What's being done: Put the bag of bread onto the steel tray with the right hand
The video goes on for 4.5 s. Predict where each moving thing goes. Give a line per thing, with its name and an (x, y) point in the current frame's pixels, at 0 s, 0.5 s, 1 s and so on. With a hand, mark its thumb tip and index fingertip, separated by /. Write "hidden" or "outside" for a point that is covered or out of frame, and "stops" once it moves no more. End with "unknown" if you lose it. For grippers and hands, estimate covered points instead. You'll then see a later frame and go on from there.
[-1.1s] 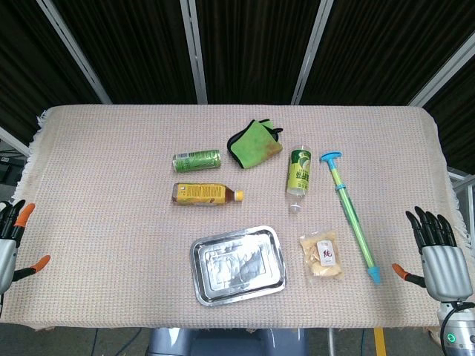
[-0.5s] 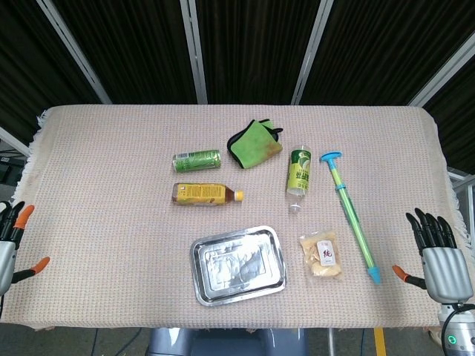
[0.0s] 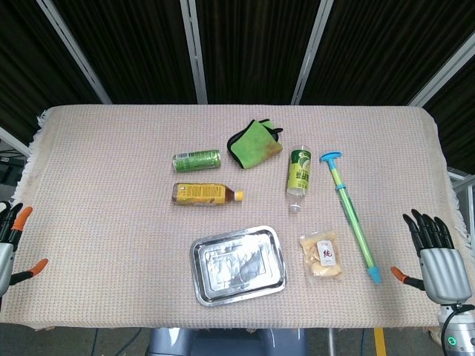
bag of bread: (321, 255) (321, 255) (321, 255) (321, 255) (321, 255) (323, 257) (284, 259) (241, 266) (231, 264) (230, 263)
right robot hand: (391, 267)/(403, 214) (375, 268)/(380, 215) (342, 275)/(331, 223) (322, 283)/(301, 239) (318, 280)/(301, 245) (318, 277)/(307, 254) (282, 277)/(265, 255) (242, 281)/(218, 259) (253, 271)/(220, 233) (314, 246)/(301, 195)

